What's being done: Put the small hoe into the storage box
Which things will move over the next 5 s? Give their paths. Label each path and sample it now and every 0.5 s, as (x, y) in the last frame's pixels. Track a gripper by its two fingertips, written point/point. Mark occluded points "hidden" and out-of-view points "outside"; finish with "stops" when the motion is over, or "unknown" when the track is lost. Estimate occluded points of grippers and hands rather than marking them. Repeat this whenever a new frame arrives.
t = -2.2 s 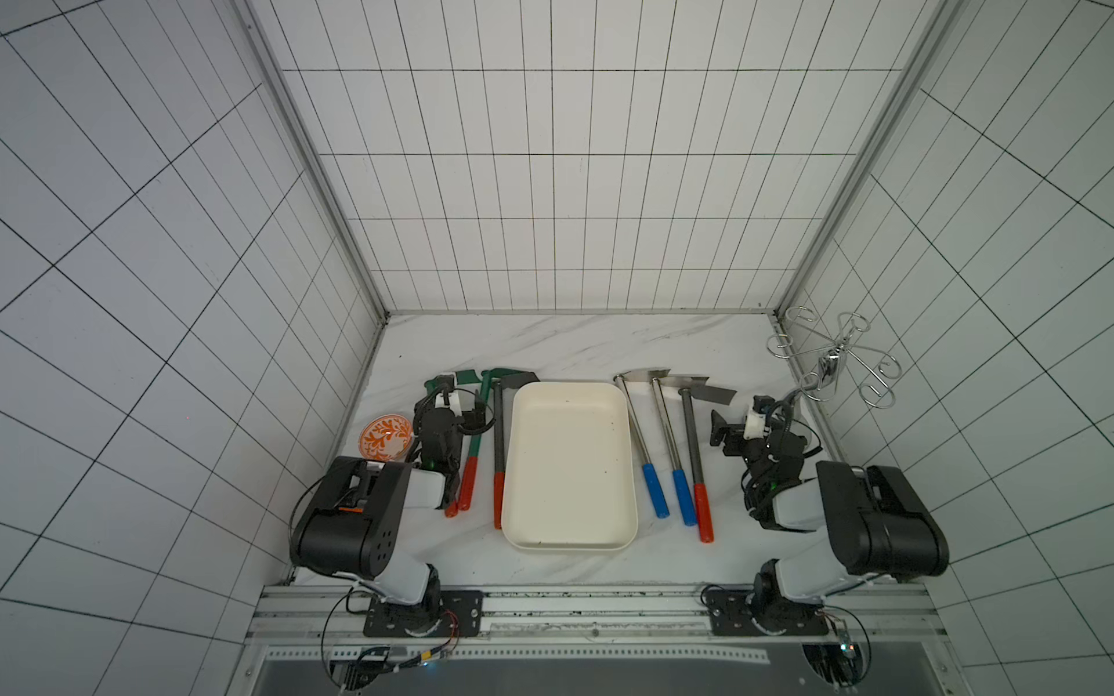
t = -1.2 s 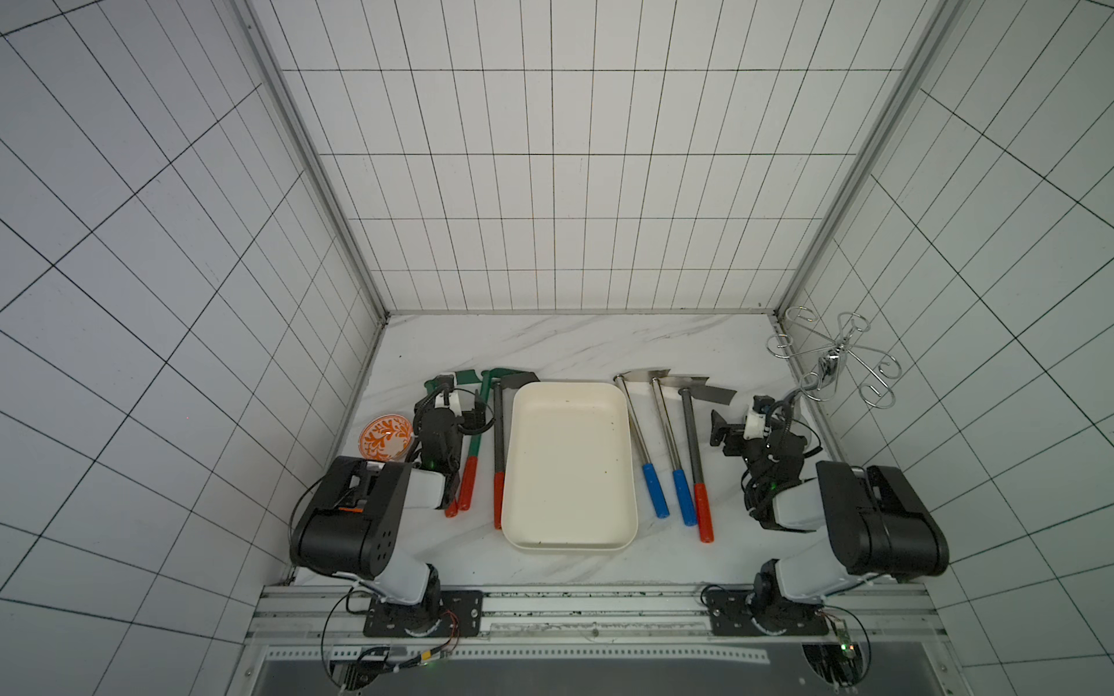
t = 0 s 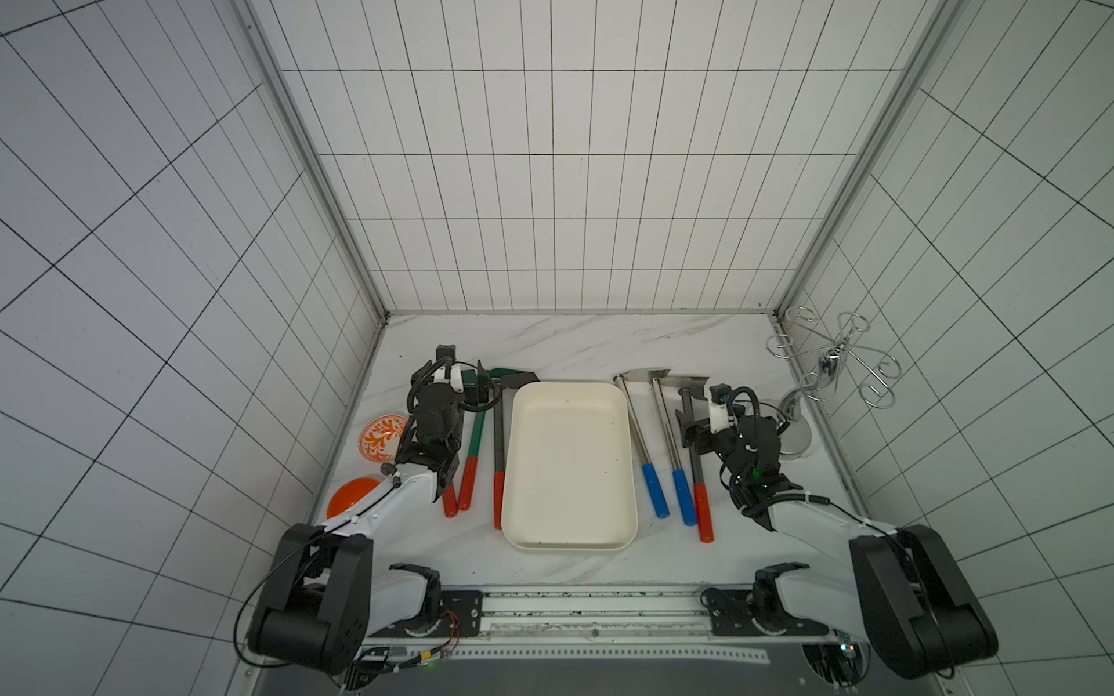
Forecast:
robot's left gripper: (432, 364)/(477, 363) (431, 368)/(475, 364) (453, 383)/(470, 383) (454, 394)/(474, 395) (420, 412)/(443, 410) (426, 419)/(445, 416) (428, 420)/(444, 417) (431, 420)/(443, 417) (432, 419)/(442, 417) (432, 418)/(441, 416) (422, 396)/(432, 393)
robot's right gripper: (678, 410)/(715, 399) (656, 404)/(690, 400) (644, 404)/(675, 405) (636, 422)/(666, 421) stops

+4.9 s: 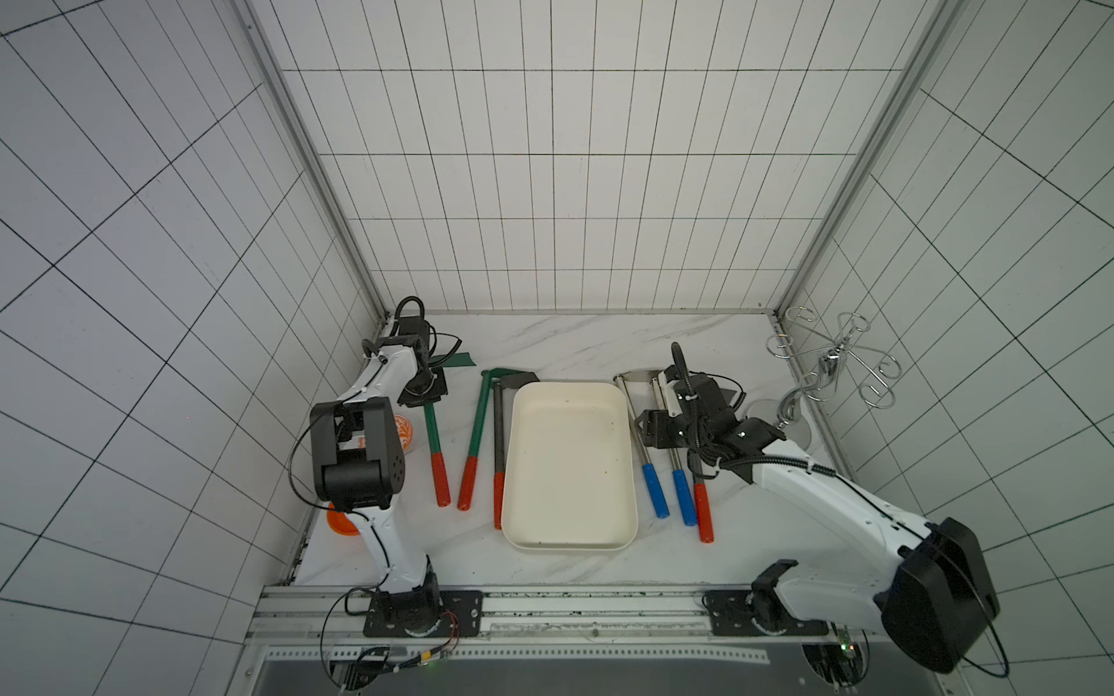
green hoe with red grip: (439, 426) (453, 415) (494, 422) (541, 434) (547, 450) (544, 458) stops
robot's left gripper: (424, 402)/(434, 400) (433, 381)/(443, 379) (507, 380)/(518, 379) (540, 399)/(551, 398) (537, 420)/(547, 420) (535, 423)/(545, 424) stops

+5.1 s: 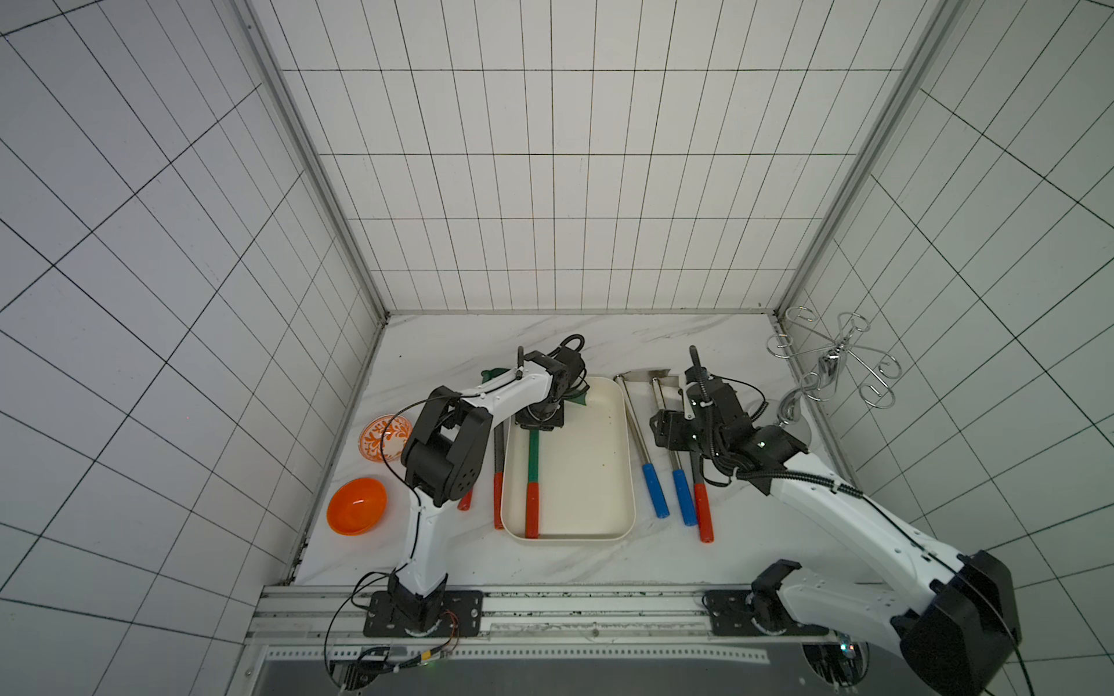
robot's left gripper: (530, 426)/(539, 427) (528, 422)/(541, 424) (528, 422)/(541, 424) (533, 404)/(549, 406) (497, 399)/(517, 400) (472, 411)/(493, 410) (469, 413)/(494, 412) (460, 423)/(484, 420) (461, 409)/(483, 409) (466, 408)/(485, 410) (470, 405)/(488, 406)
robot's right gripper: (650, 420)/(678, 423) (649, 421)/(678, 423) (649, 421)/(678, 423) (649, 423)/(678, 425) (644, 435)/(671, 439) (650, 418)/(677, 425) (666, 414)/(695, 424) stops

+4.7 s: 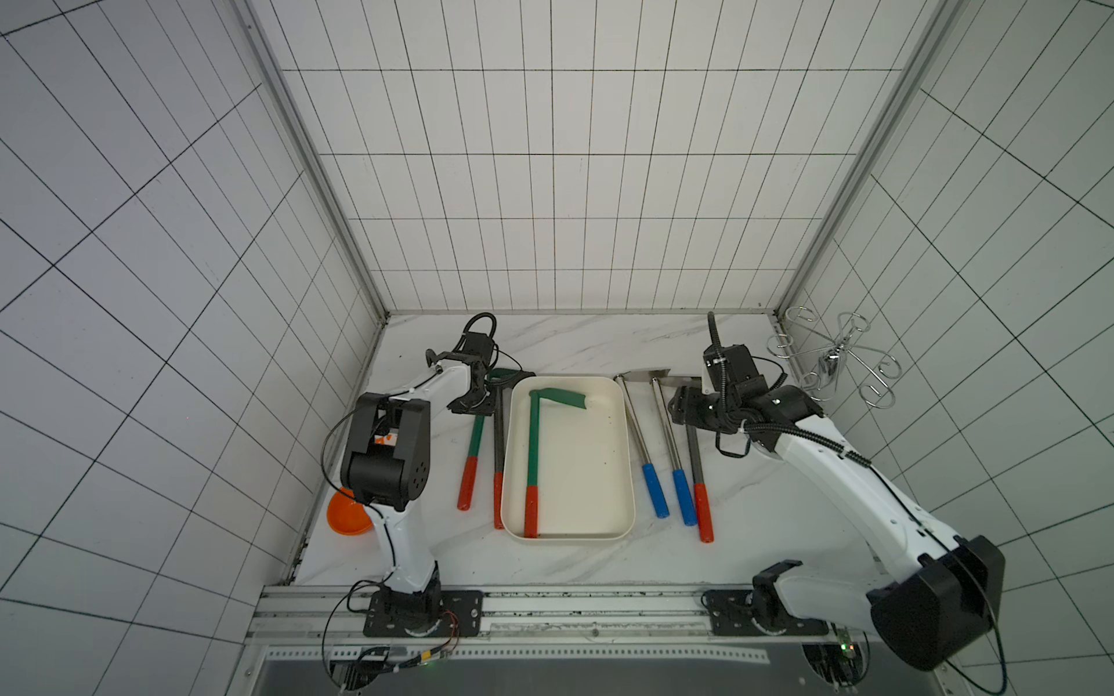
green hoe with red grip: (482, 433) (482, 433) (480, 433) (475, 433) (472, 435) (464, 415) (505, 408) (538, 420) (545, 437) stops
robot's left gripper: (467, 408)/(485, 410) (472, 406)/(489, 407) (473, 406)/(486, 407) (468, 406)/(478, 406) (464, 407)/(473, 408) (453, 385)/(463, 384) (495, 362)/(506, 362) (535, 386)/(546, 387) (536, 398)/(546, 399) (536, 406)/(546, 407) (532, 408)/(542, 408)

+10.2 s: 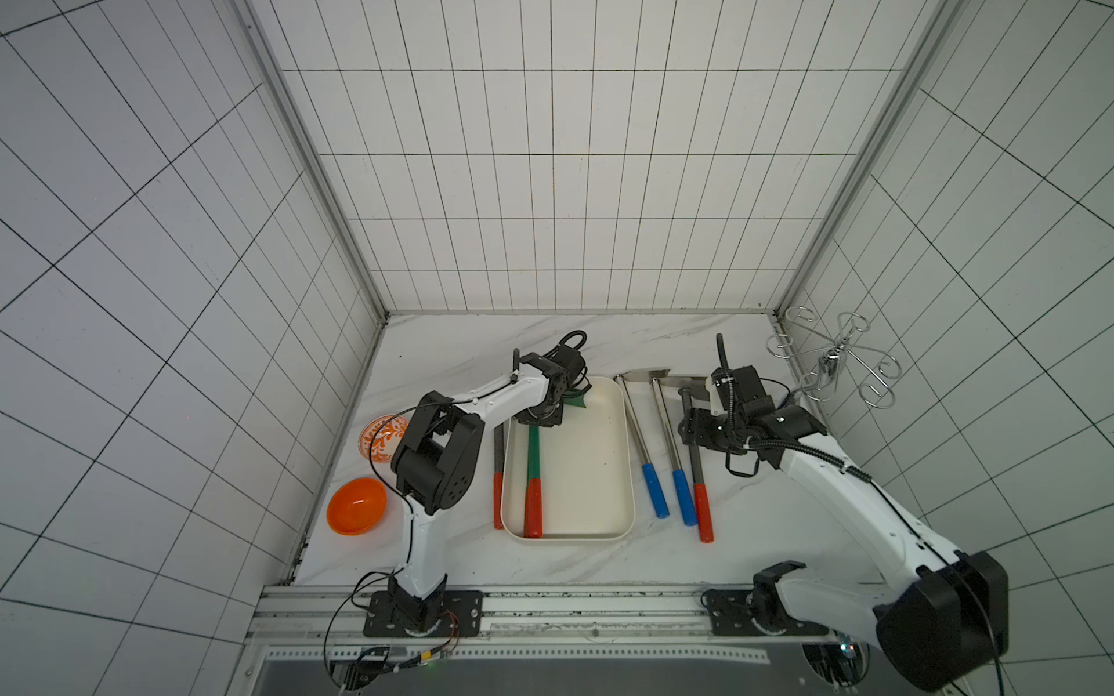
robot's left gripper: (526, 418)/(539, 420) (523, 418)/(539, 420) (524, 412)/(543, 416) (522, 384)/(544, 388) (490, 397)/(514, 399) (461, 407)/(484, 406) (465, 404)/(488, 403) stops
robot's right gripper: (678, 427)/(706, 433) (678, 427)/(706, 433) (677, 428)/(705, 433) (681, 426)/(708, 433) (688, 430)/(716, 436) (686, 435)/(713, 439) (687, 402)/(711, 405) (687, 406)/(710, 409) (682, 410)/(701, 413) stops

